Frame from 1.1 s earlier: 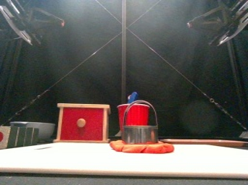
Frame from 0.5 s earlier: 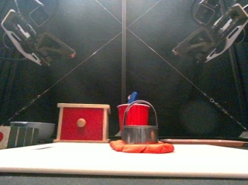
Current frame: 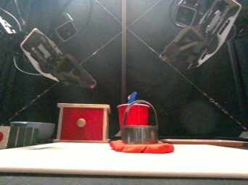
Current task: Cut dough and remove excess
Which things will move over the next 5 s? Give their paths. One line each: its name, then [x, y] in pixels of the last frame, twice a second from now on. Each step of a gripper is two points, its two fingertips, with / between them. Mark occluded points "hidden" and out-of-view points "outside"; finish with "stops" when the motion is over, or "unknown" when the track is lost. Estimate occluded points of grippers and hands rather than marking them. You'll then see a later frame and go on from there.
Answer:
round metal dough cutter with handle: [140, 127] [140, 127] [140, 127] [140, 127] [140, 127] [140, 127] [140, 124] [138, 115] [137, 110] [140, 116] [144, 125]
left gripper: [93, 85]/[94, 87] [108, 115]/[109, 116] [114, 130]/[117, 128] [116, 137]/[121, 135] [117, 141]/[122, 139] [117, 142]/[123, 139] [118, 142]/[123, 139] [118, 141]/[123, 139] [119, 139]/[123, 137] [119, 126]/[123, 125] [120, 111]/[123, 109]
right gripper: [163, 58]/[161, 58] [156, 83]/[152, 83] [148, 99]/[144, 100] [144, 109]/[141, 109] [142, 116]/[139, 115] [141, 116]/[139, 115] [139, 113]/[137, 112] [133, 103]/[132, 102] [133, 98]/[132, 97] [138, 105]/[137, 104] [144, 115]/[142, 114]

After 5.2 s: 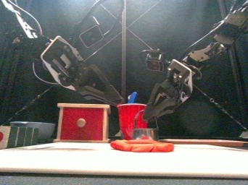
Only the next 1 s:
left gripper: [120, 105]/[123, 103] [107, 87]/[109, 85] [96, 72]/[98, 71]
right gripper: [146, 120]/[145, 119] [150, 118]/[146, 113] [153, 117]/[148, 108]

